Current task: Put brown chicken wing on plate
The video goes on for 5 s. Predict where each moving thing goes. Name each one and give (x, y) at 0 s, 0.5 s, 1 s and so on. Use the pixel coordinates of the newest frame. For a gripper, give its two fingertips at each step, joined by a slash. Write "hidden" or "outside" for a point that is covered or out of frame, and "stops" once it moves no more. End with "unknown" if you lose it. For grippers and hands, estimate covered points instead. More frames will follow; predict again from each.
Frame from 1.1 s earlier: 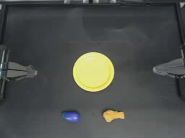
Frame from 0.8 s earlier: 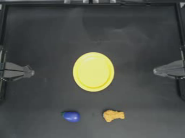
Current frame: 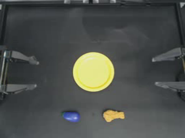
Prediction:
right gripper: (152, 60)/(155, 84) (147, 64)/(150, 85) (131, 75)/(133, 96) (127, 93)/(128, 113) (118, 101)/(119, 120) (112, 107)/(113, 124) (112, 108)/(112, 124) (111, 109)/(111, 123) (110, 109)/(110, 122) (111, 108)/(112, 118) (109, 91)/(110, 102)

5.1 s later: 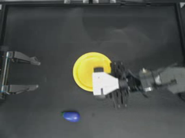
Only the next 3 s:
brown chicken wing: hidden (100, 74) (94, 71) (93, 71) (93, 71) stops
right gripper: (109, 88)/(110, 99) (97, 69)/(98, 80) (90, 66)/(93, 76) (89, 67)/(92, 77) (88, 65)/(91, 77) (87, 61)/(90, 79) (89, 57)/(91, 77)

